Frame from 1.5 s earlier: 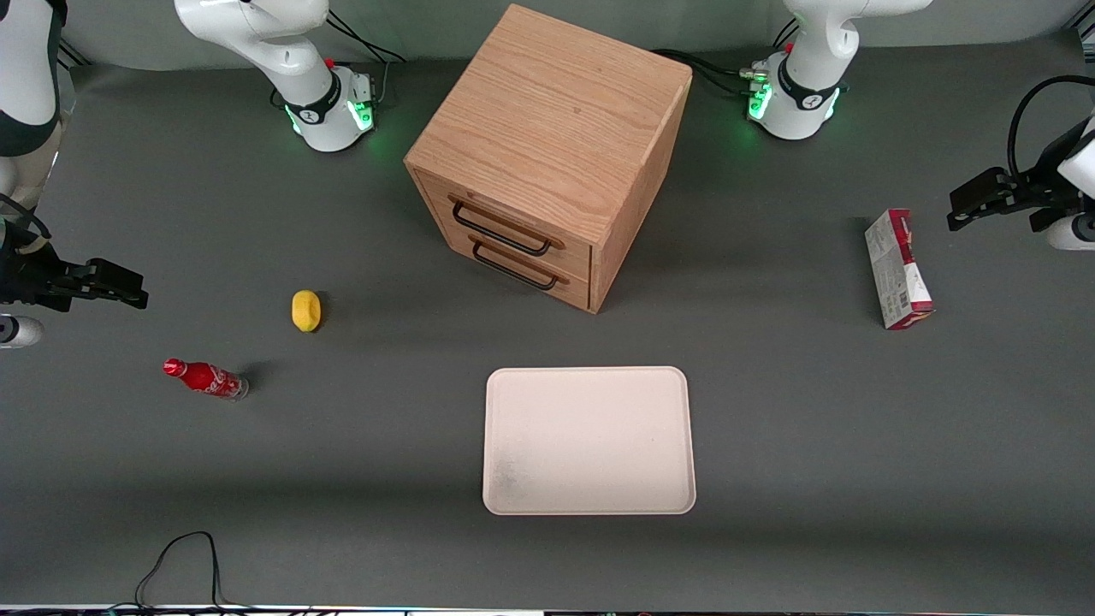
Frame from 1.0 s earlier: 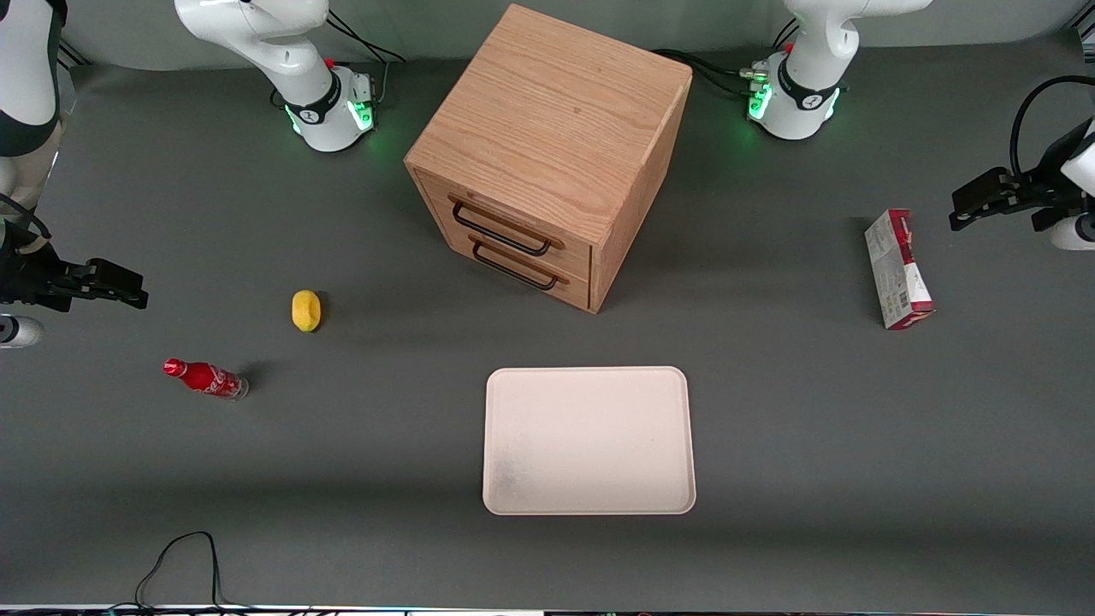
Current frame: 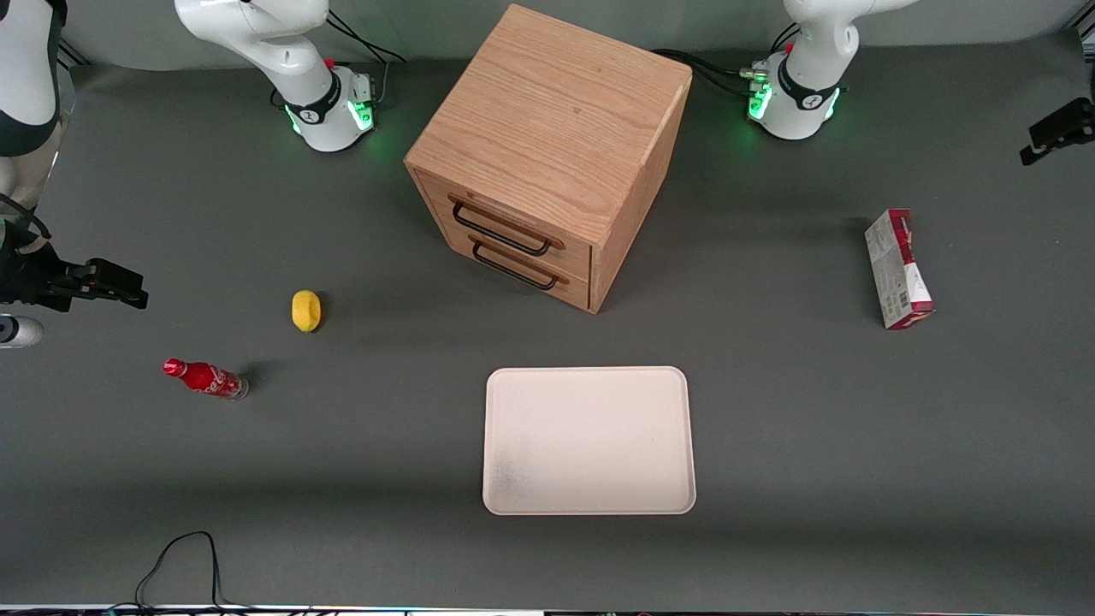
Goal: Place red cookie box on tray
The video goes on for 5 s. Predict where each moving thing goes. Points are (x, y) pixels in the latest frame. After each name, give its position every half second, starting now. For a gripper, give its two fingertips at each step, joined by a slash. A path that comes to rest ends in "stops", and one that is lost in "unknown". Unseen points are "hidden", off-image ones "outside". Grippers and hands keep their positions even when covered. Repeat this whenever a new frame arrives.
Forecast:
red cookie box: (898, 269) (898, 269) (898, 269) (898, 269) (898, 269) (898, 269) (898, 269) (899, 269) (935, 250) (1009, 211) (1066, 181)
gripper: (1025, 159)/outside (988, 137)/(1051, 133) (970, 178)/(1029, 177) (935, 224)/(988, 224) (910, 244)/(960, 245) (894, 256)/(940, 255) (888, 260)/(932, 259) (895, 263)/(911, 262) (912, 257)/(913, 257) (1003, 206)/(1004, 206) (1078, 170)/(1080, 170)

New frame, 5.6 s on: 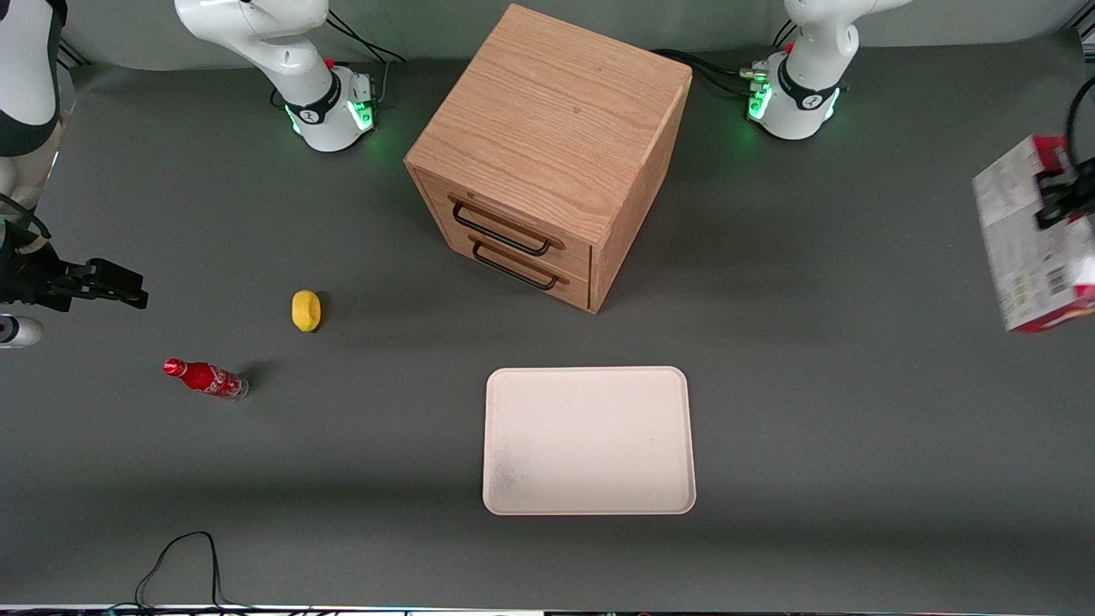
red cookie box: (1040, 233) (902, 290) (763, 347) (704, 380) (691, 399) (678, 418) (672, 426) stops
gripper: (1036, 226)/(1039, 226) (879, 303)/(881, 303) (734, 349)/(736, 349) (697, 382)/(699, 381) (674, 413)/(675, 413) (664, 416)/(665, 416) (657, 421)/(683, 421) (666, 404)/(721, 402) (719, 305)/(791, 297) (816, 273)/(893, 266) (905, 257)/(980, 250)

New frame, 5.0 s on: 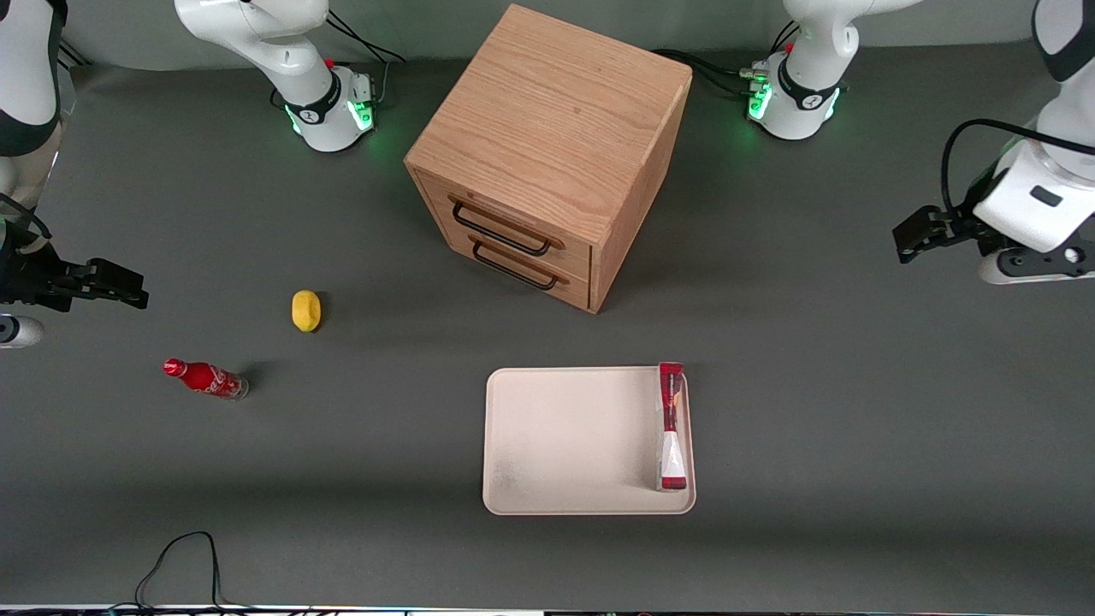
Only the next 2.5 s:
gripper: (907, 257)/(981, 250) (951, 262)/(1025, 254) (955, 254)/(1030, 248) (946, 241)/(1020, 238) stops

